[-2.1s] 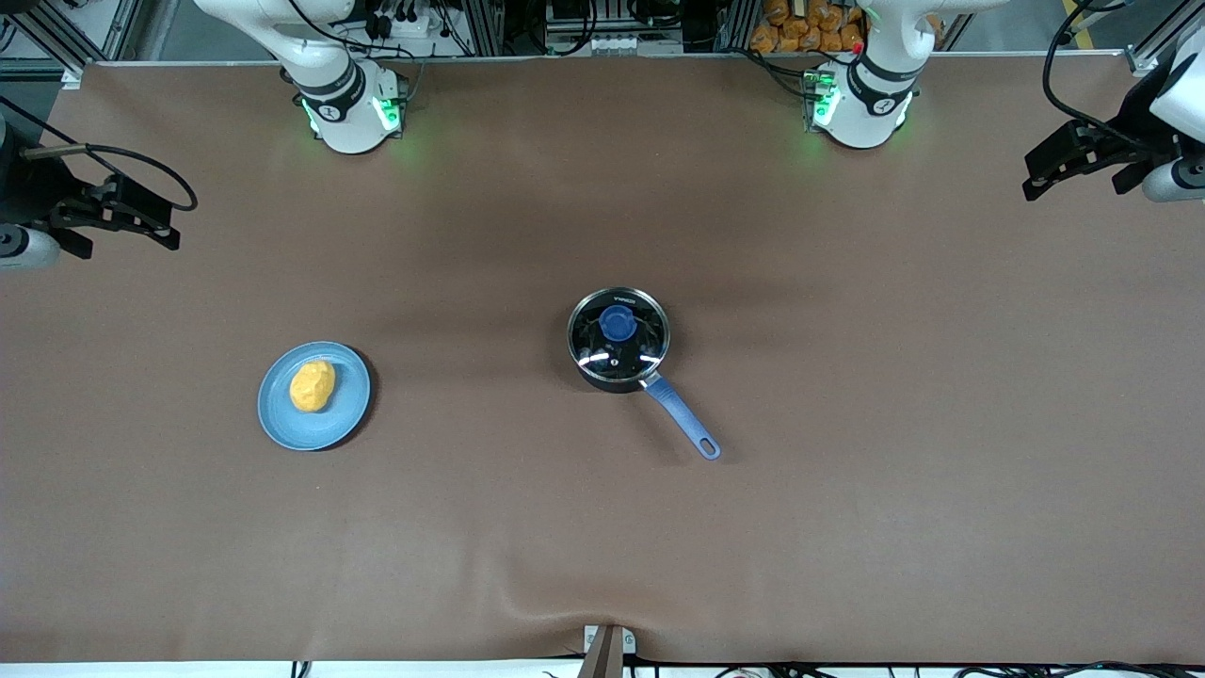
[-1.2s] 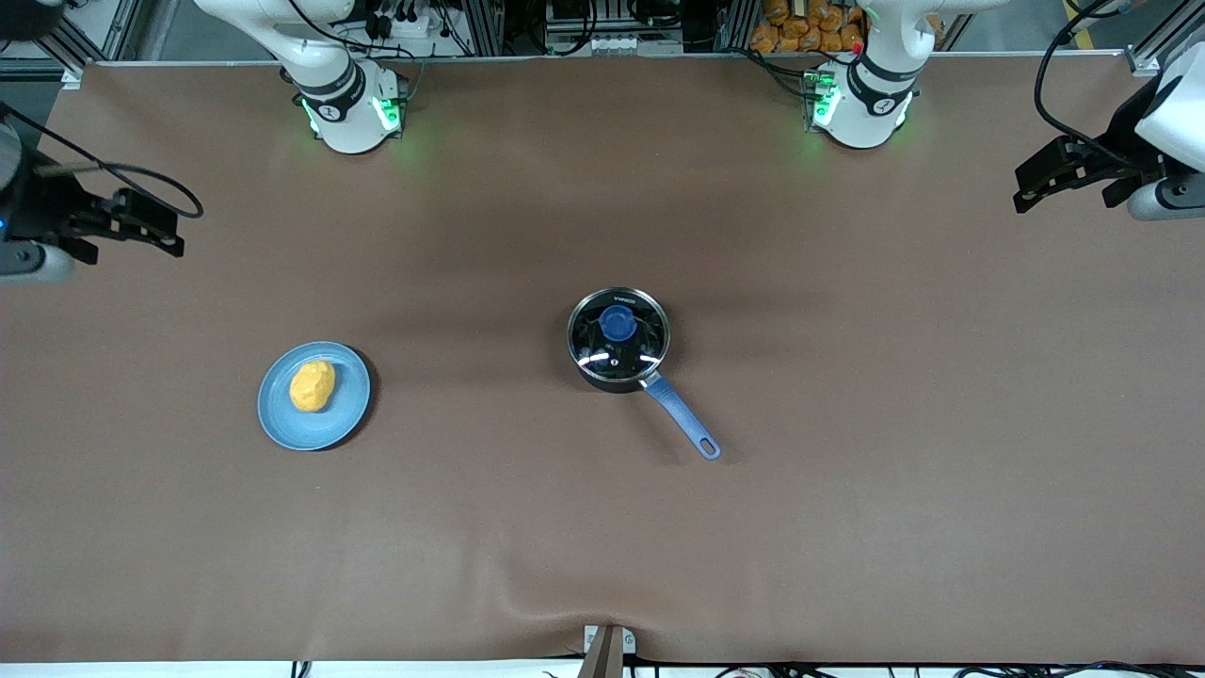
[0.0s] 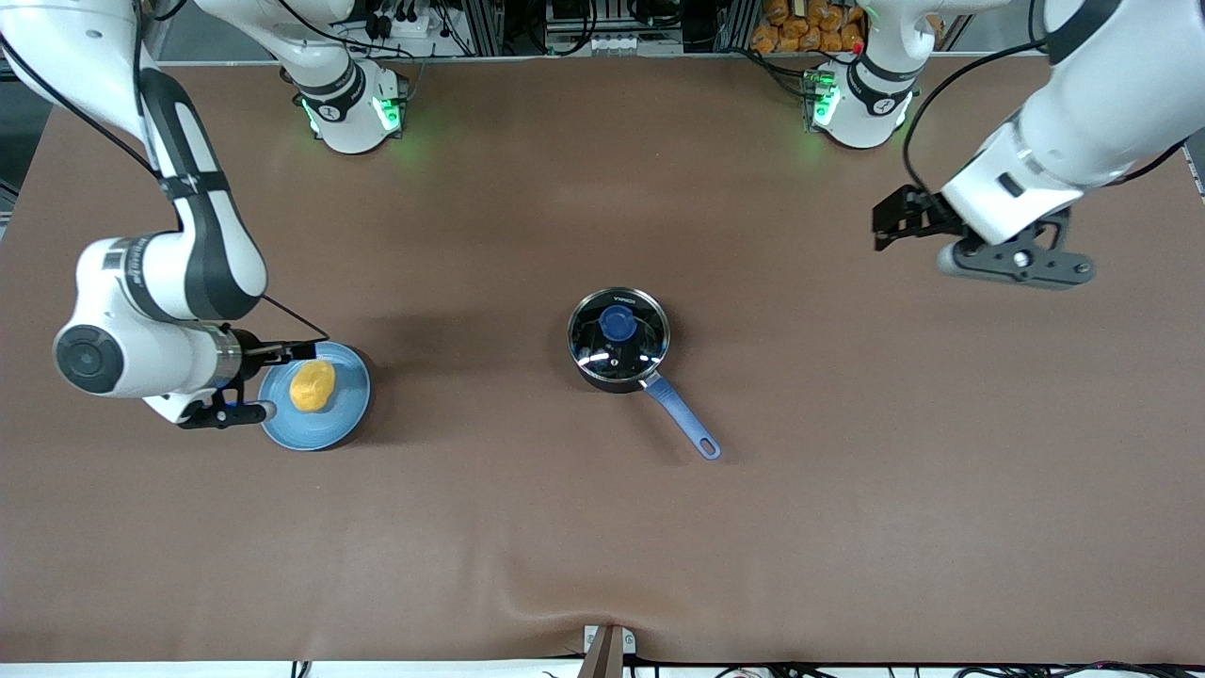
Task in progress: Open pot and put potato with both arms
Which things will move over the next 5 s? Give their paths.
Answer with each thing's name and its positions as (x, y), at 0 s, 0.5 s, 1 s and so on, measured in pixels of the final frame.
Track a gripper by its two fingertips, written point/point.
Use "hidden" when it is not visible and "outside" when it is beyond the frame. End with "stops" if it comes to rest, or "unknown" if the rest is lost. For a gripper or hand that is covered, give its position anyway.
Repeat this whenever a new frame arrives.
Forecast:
yellow potato: (313, 386) (313, 386) (313, 386) (313, 386) (315, 386) (345, 401) (386, 400) (428, 387) (464, 376) (511, 367) (567, 357)
glass lid with blue knob: (618, 333) (618, 333) (618, 333) (618, 333) (618, 333) (618, 333) (618, 333) (618, 333) (613, 335) (667, 336) (752, 337)
robot's left gripper: (880, 245)/(953, 255) (785, 251)/(854, 271) (698, 255)/(760, 276) (626, 275)/(685, 285) (607, 310)/(658, 291) (596, 328)/(643, 305) (594, 334)/(641, 313) (598, 336)/(636, 319) (598, 336)/(628, 323) (618, 322)/(651, 306) (697, 317)/(733, 301)
robot's right gripper: (256, 357)/(309, 352) (282, 366)/(329, 363) (286, 375)/(331, 372) (296, 376)/(328, 375) (302, 375)/(331, 373) (324, 395)/(356, 388) (376, 387)/(408, 382) (414, 371)/(448, 368) (453, 358)/(487, 358) (497, 346)/(531, 346) (576, 334)/(610, 331)

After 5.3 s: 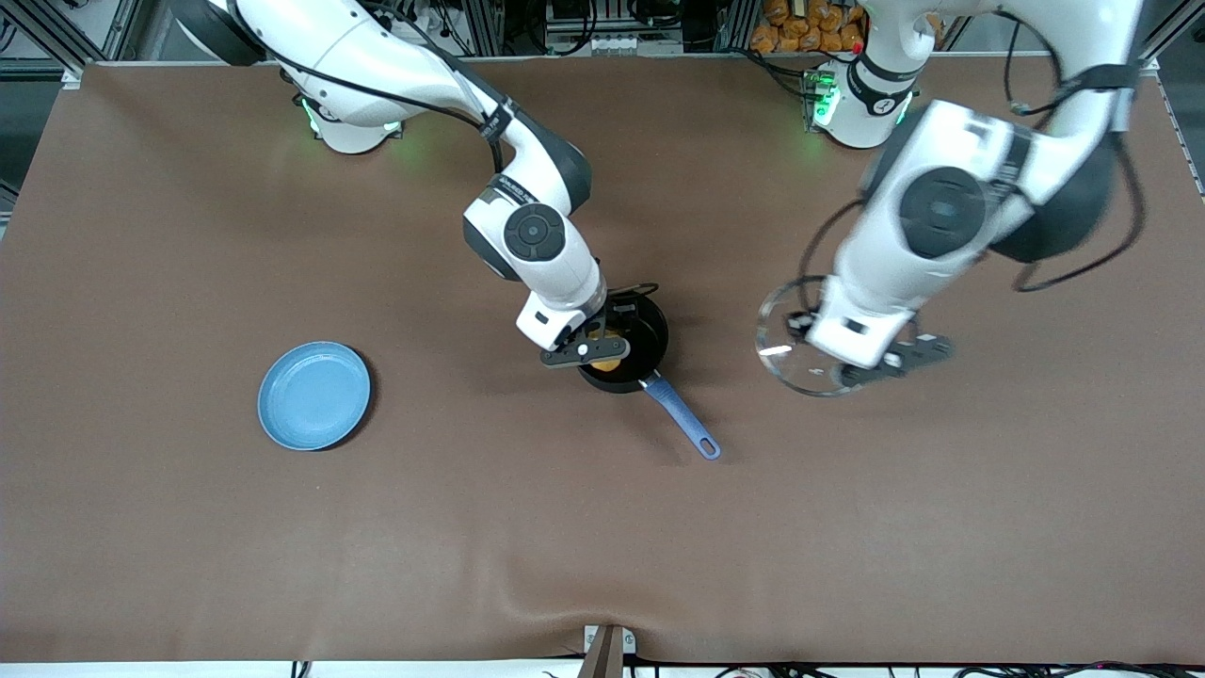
yellow potato: (606, 350) (616, 345) (625, 345) (631, 350) stops
glass lid with blue knob: (811, 337) (900, 370) (891, 378) (872, 384) (864, 395) stops
robot's left gripper: (802, 337)/(842, 325) (895, 368)/(934, 364) (884, 374)/(919, 374) (865, 377)/(897, 379) (866, 396)/(913, 398) (955, 400)/(1021, 399) (1012, 355)/(1092, 353) (1041, 260)/(1127, 254) (1026, 242)/(1103, 234) stops
robot's right gripper: (588, 340)/(621, 335) (601, 335)/(632, 328) (608, 335)/(638, 327) (612, 342)/(642, 335) (617, 344)/(646, 337) (607, 346)/(653, 335) (614, 361)/(663, 350) (546, 364)/(603, 356) (357, 380)/(422, 369) (208, 324)/(279, 317) (104, 259)/(181, 255)

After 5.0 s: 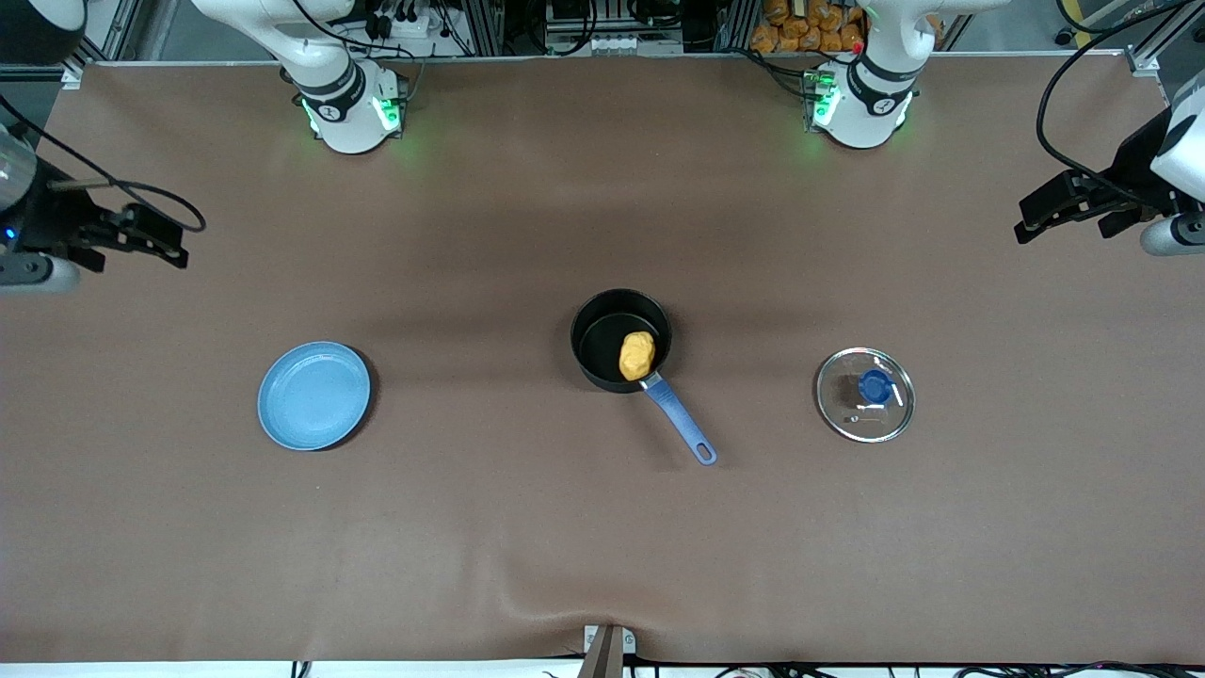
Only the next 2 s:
robot's right gripper: (107, 264)/(183, 260) (67, 217)/(148, 214) (50, 221)/(134, 216) stops

